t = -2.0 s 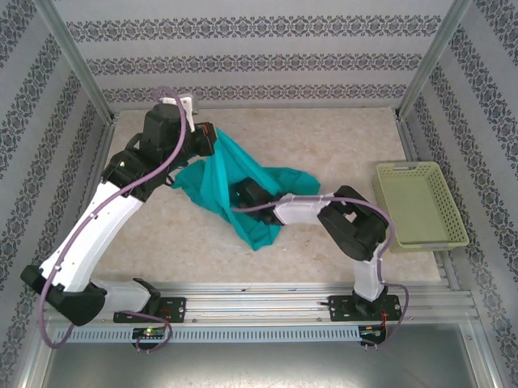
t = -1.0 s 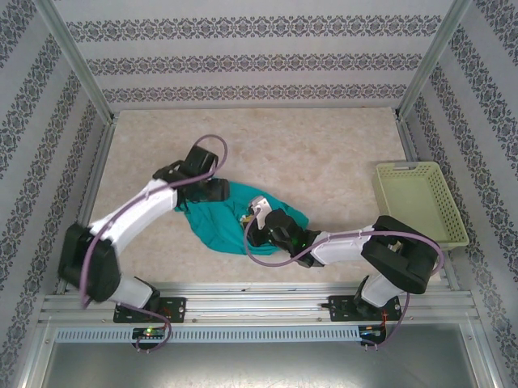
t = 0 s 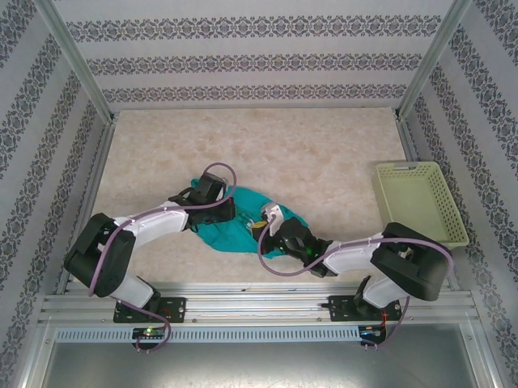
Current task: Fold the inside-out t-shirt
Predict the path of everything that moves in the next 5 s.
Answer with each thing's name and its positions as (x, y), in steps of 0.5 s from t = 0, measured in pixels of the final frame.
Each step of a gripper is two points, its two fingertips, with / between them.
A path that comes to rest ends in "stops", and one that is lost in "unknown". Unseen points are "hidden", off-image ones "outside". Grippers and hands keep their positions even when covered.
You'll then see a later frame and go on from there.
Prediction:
teal t-shirt: (243, 220) (246, 223) (248, 225) (251, 228) (251, 228) (252, 228) (252, 228) (250, 224) (249, 223) (253, 227) (255, 228)
robot's left gripper: (232, 211)/(232, 211) (218, 211)/(218, 211) (231, 220)/(231, 220) (232, 217)/(233, 217) (222, 209)/(222, 208) (209, 208)/(210, 208) (222, 212)/(223, 212) (221, 208)/(222, 208) (206, 206)/(206, 206) (219, 211)/(219, 211) (220, 208)/(220, 208)
robot's right gripper: (252, 227)/(252, 227) (259, 224)/(259, 224) (249, 220)/(265, 213) (252, 227)/(263, 223) (253, 220)/(253, 220) (271, 228)/(273, 227) (258, 220)/(277, 208) (268, 226)/(268, 226) (293, 210)/(294, 210) (283, 216)/(303, 209) (261, 234)/(275, 223)

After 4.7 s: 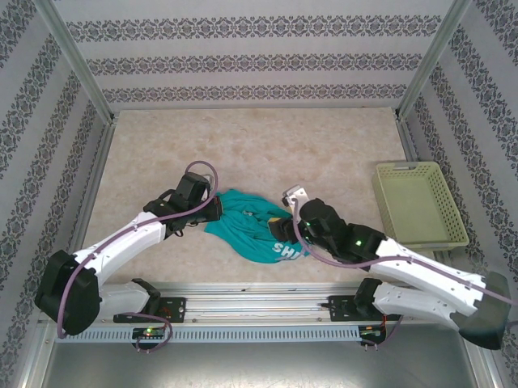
teal t-shirt: (256, 228) (255, 228) (253, 222) (249, 219) (247, 220) (247, 219) (249, 219) (250, 218) (251, 218) (248, 220) (247, 220)
robot's left gripper: (219, 208)/(219, 208) (220, 209)/(220, 209) (213, 199)/(213, 199) (217, 196)/(241, 201) (227, 226)/(253, 235) (231, 195)/(232, 195) (238, 206)/(238, 206) (240, 213)/(240, 213) (236, 191)/(242, 192) (213, 213)/(231, 212) (223, 221)/(239, 219)
robot's right gripper: (272, 220)/(289, 210) (257, 227)/(267, 219) (267, 205)/(267, 205) (280, 200)/(280, 200) (281, 198)/(281, 198) (286, 197)/(286, 197) (304, 195)/(304, 195) (302, 189)/(302, 189) (303, 181)/(313, 181) (270, 196)/(287, 193) (258, 205)/(266, 203)

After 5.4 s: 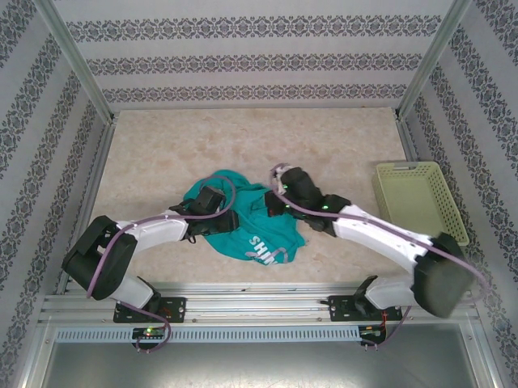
robot's left gripper: (219, 224)/(234, 222) (226, 219)/(243, 220) (242, 215)/(255, 216) (253, 213)/(253, 213) (250, 231)/(250, 231) (250, 237)/(250, 237) (251, 238)/(251, 238) (251, 233)/(251, 233) (256, 230)/(269, 237) (255, 214)/(264, 217) (251, 215)/(259, 216)
robot's right gripper: (267, 197)/(267, 197) (277, 208)/(277, 208) (275, 208)/(275, 208) (275, 211)/(275, 211) (283, 210)/(286, 210) (267, 215)/(276, 213) (266, 220)/(274, 219) (274, 216)/(274, 216) (279, 230)/(279, 230) (276, 228)/(276, 228) (279, 232)/(279, 232)

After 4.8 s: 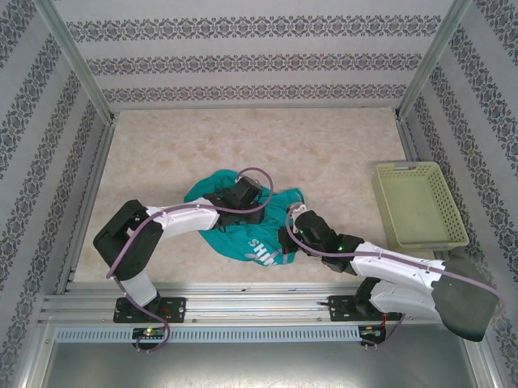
robot's left gripper: (251, 211)/(259, 212) (246, 217)/(256, 218) (243, 217)/(255, 218) (248, 219)/(260, 222) (244, 221)/(258, 224) (234, 223)/(249, 224) (247, 219)/(264, 224) (257, 222)/(275, 232) (251, 216)/(260, 218) (250, 218)/(251, 219) (244, 220)/(244, 220)
robot's right gripper: (279, 232)/(279, 232) (280, 229)/(280, 229) (298, 240)/(300, 239) (284, 229)/(298, 226) (286, 232)/(289, 231) (298, 221)/(298, 221) (297, 224)/(297, 224) (292, 219)/(292, 219) (295, 219)/(295, 219) (298, 216)/(298, 216) (274, 235)/(290, 228)

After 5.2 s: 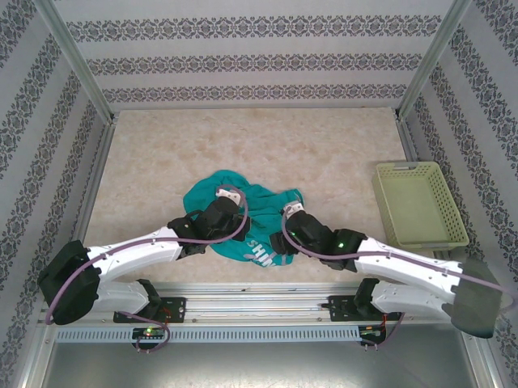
robot's left gripper: (245, 220)/(248, 220) (229, 216)/(238, 216) (230, 217)/(239, 218) (232, 219)/(241, 220) (233, 218)/(241, 219) (234, 215)/(242, 215) (235, 212)/(244, 213) (234, 213)/(244, 215) (233, 214)/(245, 216) (251, 213)/(252, 213) (261, 211)/(262, 211)
robot's right gripper: (274, 236)/(290, 230) (287, 222)/(296, 219) (276, 218)/(285, 215) (268, 218)/(276, 215) (275, 214)/(276, 213) (278, 213)/(285, 212) (273, 210)/(285, 209) (281, 221)/(284, 221) (279, 223)/(292, 223) (280, 223)/(281, 223) (292, 229)/(292, 229)

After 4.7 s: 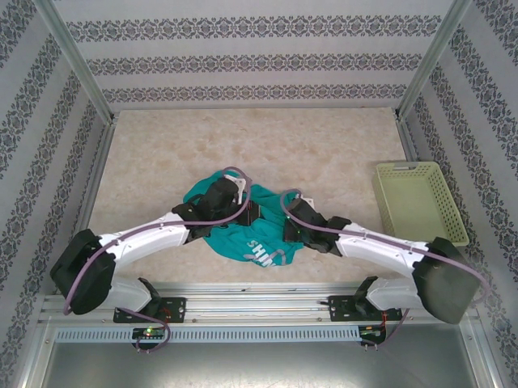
robot's left gripper: (257, 209)/(258, 209) (259, 207)/(261, 207) (245, 210)/(254, 209) (235, 206)/(253, 211) (233, 210)/(251, 217) (231, 199)/(236, 200) (226, 209)/(239, 213) (226, 211)/(234, 212) (225, 221)/(226, 221) (212, 228)/(215, 228) (193, 227)/(204, 224)
robot's right gripper: (290, 227)/(290, 227) (293, 227)/(293, 227) (296, 229)/(296, 229) (277, 216)/(277, 216) (258, 219)/(258, 219) (258, 218)/(258, 218) (259, 217)/(259, 217) (252, 222)/(252, 222) (254, 222)/(254, 222) (243, 235)/(244, 234) (254, 226)/(269, 217)

